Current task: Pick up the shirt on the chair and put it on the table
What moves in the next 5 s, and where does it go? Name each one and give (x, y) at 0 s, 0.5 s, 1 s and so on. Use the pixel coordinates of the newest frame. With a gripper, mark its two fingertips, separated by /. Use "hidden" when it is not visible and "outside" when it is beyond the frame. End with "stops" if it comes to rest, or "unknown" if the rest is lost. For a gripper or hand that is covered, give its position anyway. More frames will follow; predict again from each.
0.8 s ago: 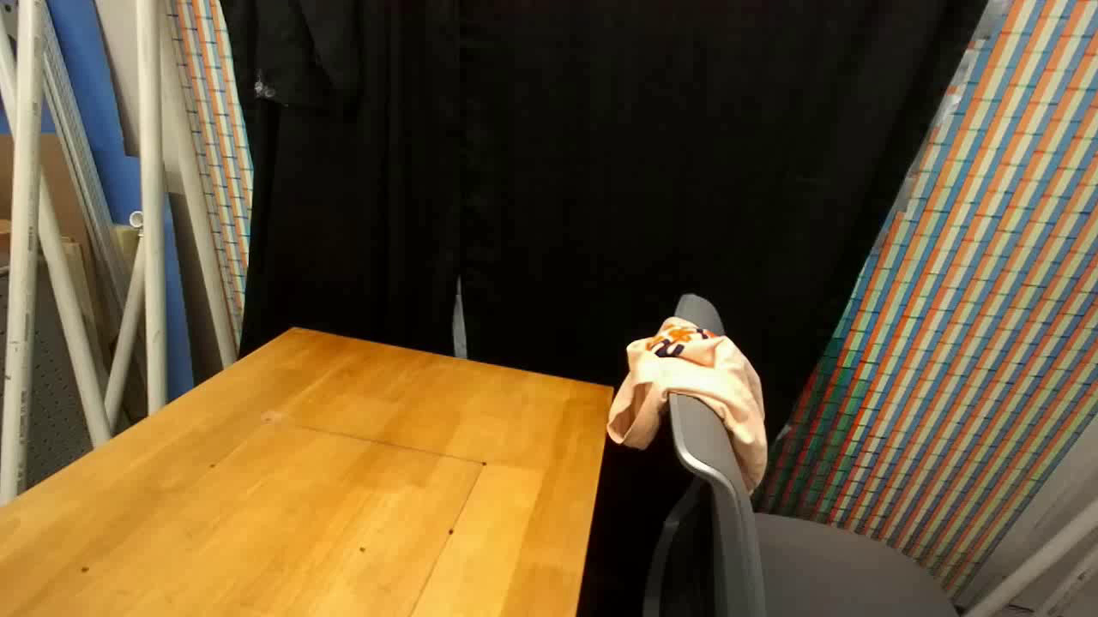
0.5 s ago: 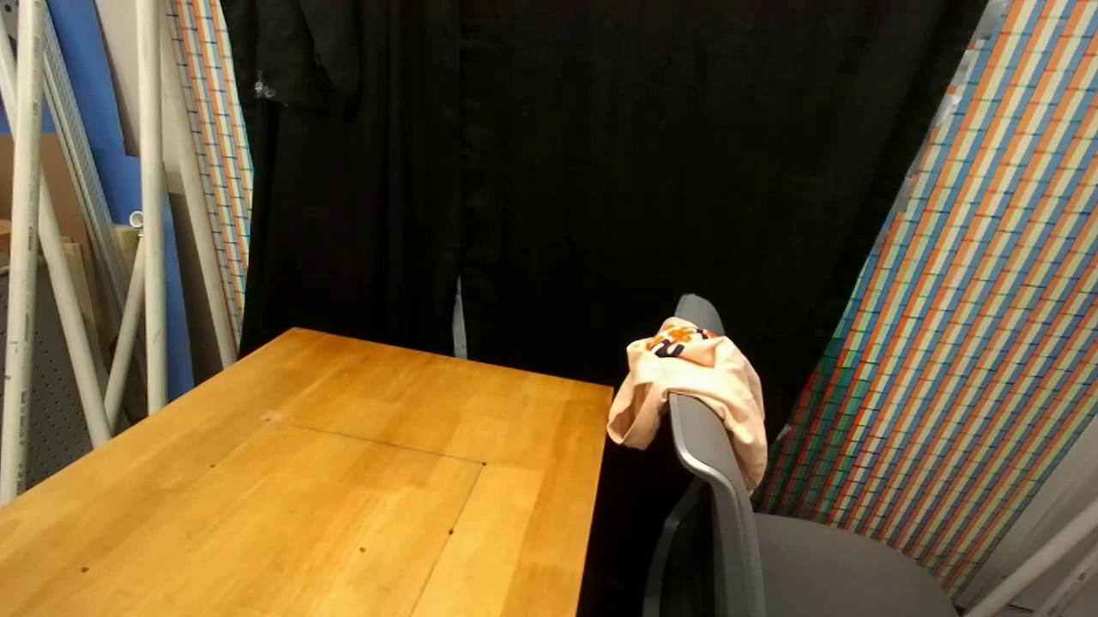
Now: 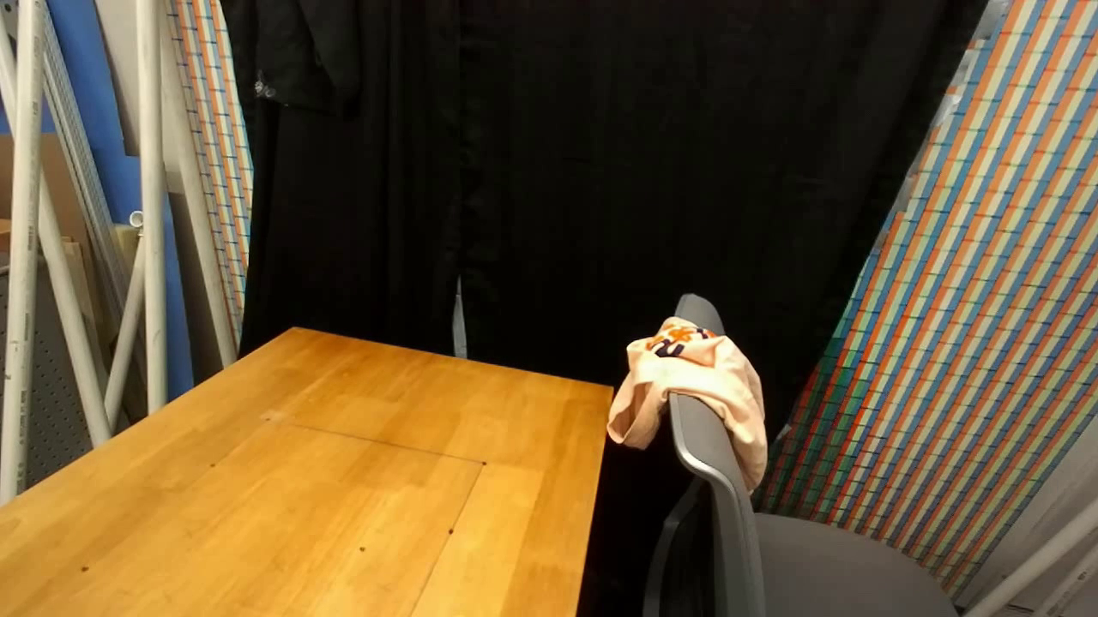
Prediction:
peach printed shirt: (690, 387) (690, 387) (690, 387) (690, 387) (690, 387) (690, 388) (690, 388) (690, 388) (638, 362) (594, 396) (572, 450)
gripper: outside outside/(1095, 417) (956, 309)/(928, 342) (799, 302)/(790, 333) (724, 329)/(721, 358) (706, 349)/(705, 373) (703, 362)/(703, 370) (695, 350)/(695, 353) (657, 266)/(660, 269) (603, 269)/(608, 273) (555, 373)/(562, 376)

